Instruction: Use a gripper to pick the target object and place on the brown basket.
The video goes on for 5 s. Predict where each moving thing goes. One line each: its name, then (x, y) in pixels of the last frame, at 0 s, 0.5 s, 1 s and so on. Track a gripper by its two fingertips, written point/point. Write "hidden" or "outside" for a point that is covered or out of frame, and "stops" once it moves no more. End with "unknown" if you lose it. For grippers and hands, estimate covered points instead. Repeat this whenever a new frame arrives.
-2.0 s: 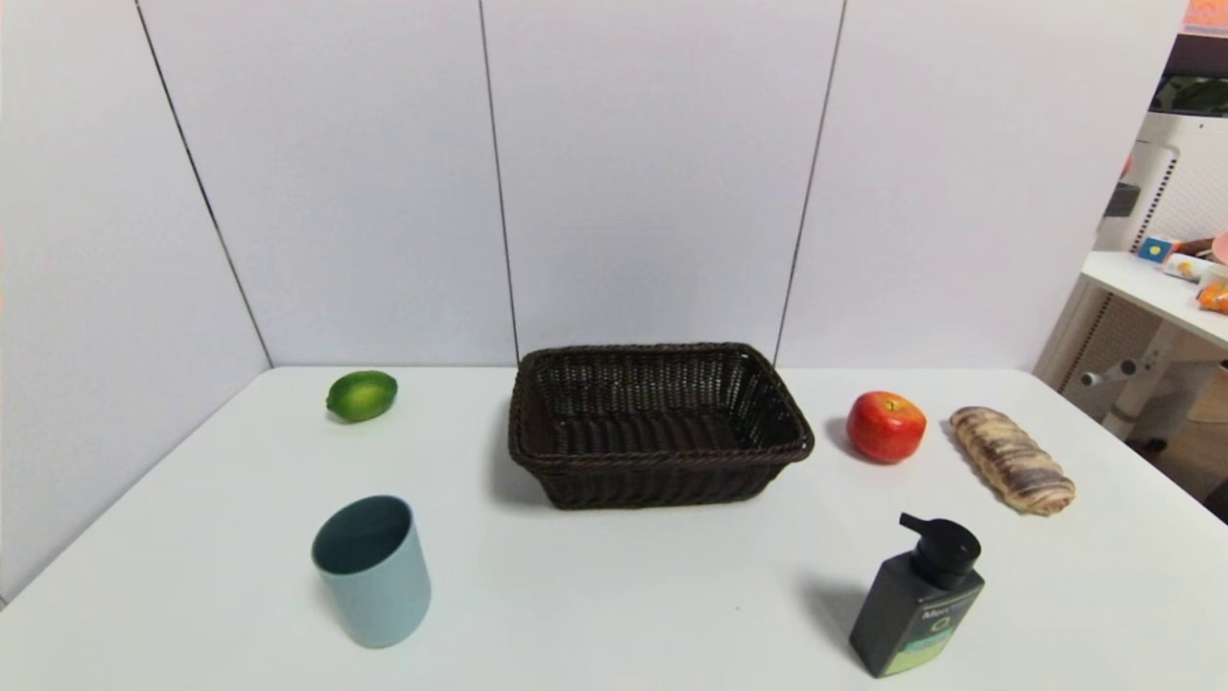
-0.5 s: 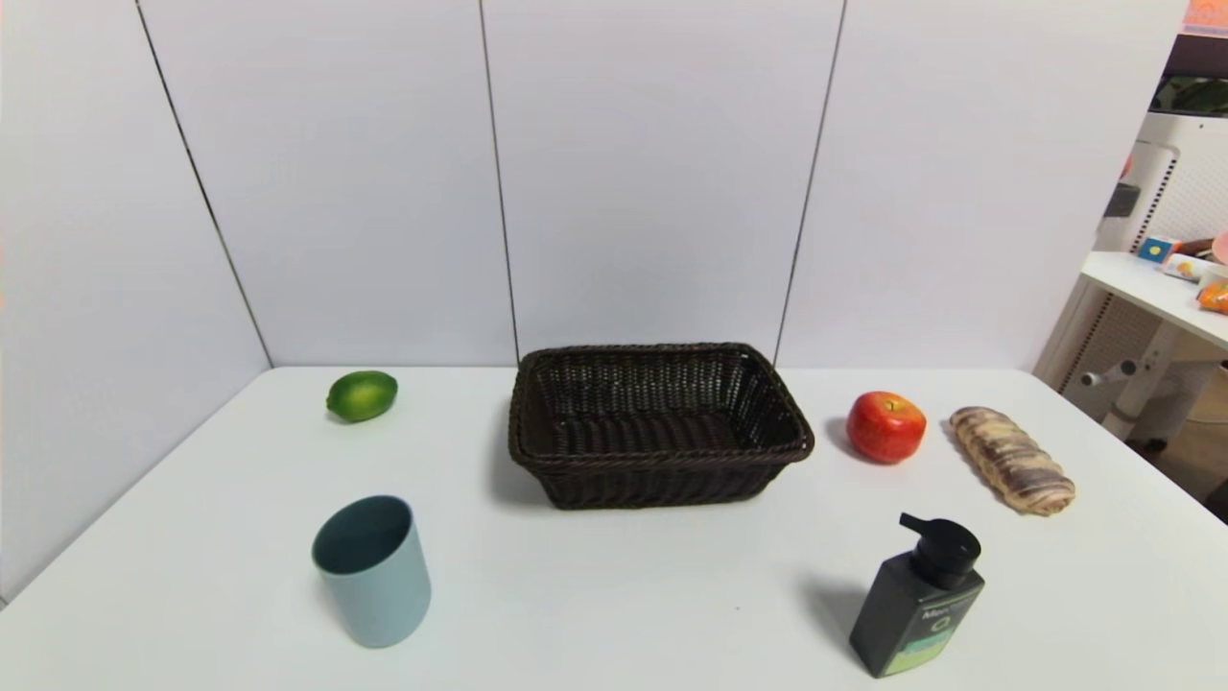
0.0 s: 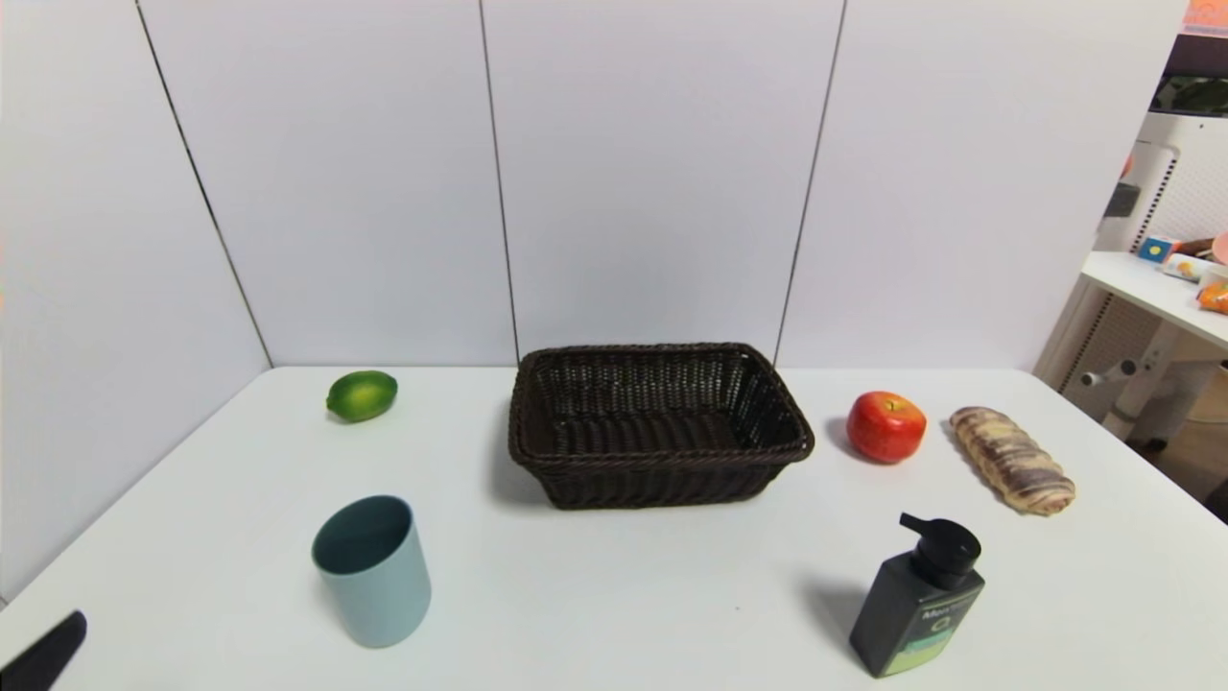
light blue cup: (374, 570) (374, 570) (374, 570) (374, 570) (374, 570) (374, 570) (374, 570) (374, 570) (375, 572) (377, 561) (398, 459)
robot's left gripper: outside/(42, 602) outside/(125, 325) (230, 351)/(303, 405) (317, 405)/(372, 469) (340, 449)/(387, 518) (341, 474)/(387, 543) (353, 492)/(398, 556) (363, 506)/(407, 565) (369, 516)/(409, 568) (376, 523)/(405, 562) (392, 414)/(422, 453)

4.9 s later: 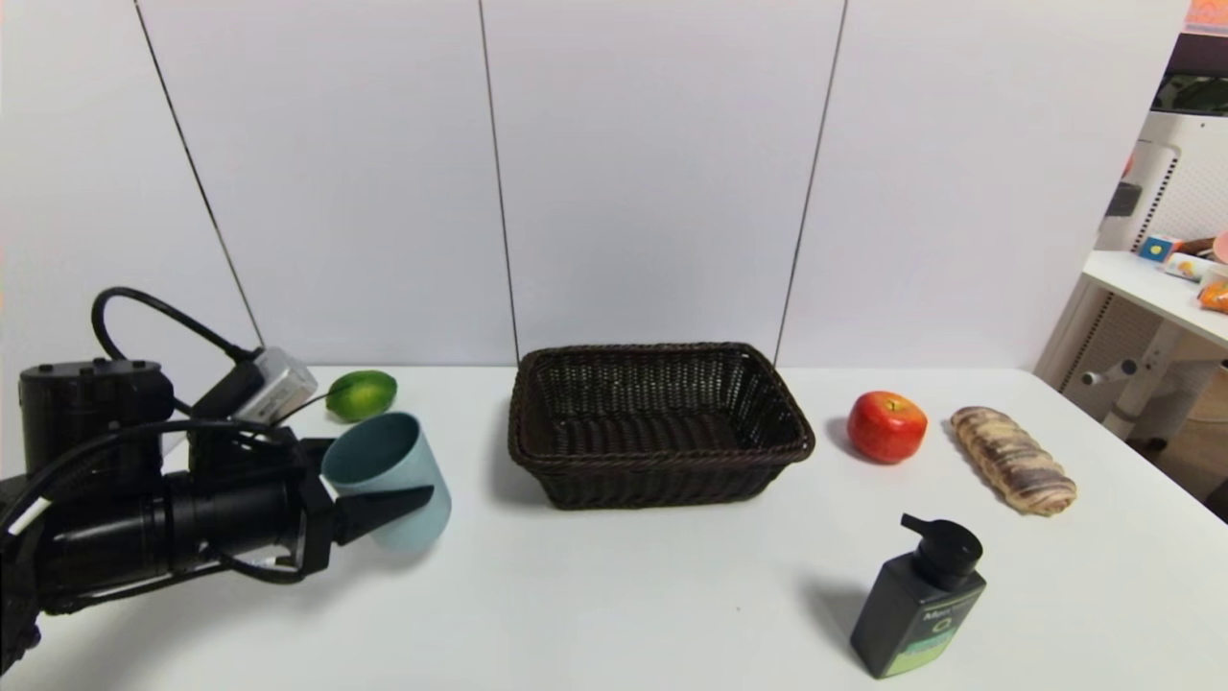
light blue cup: (388, 482) (469, 323) (604, 324) (649, 383) (693, 424) (721, 418) stops
robot's left gripper: (386, 439)/(416, 478) (462, 277)/(494, 316) (595, 285)/(625, 323) (621, 339)/(651, 378) (617, 326)/(656, 373) (501, 210)/(565, 250) (194, 209)/(312, 242) outside/(124, 523) (10, 665)/outside outside outside

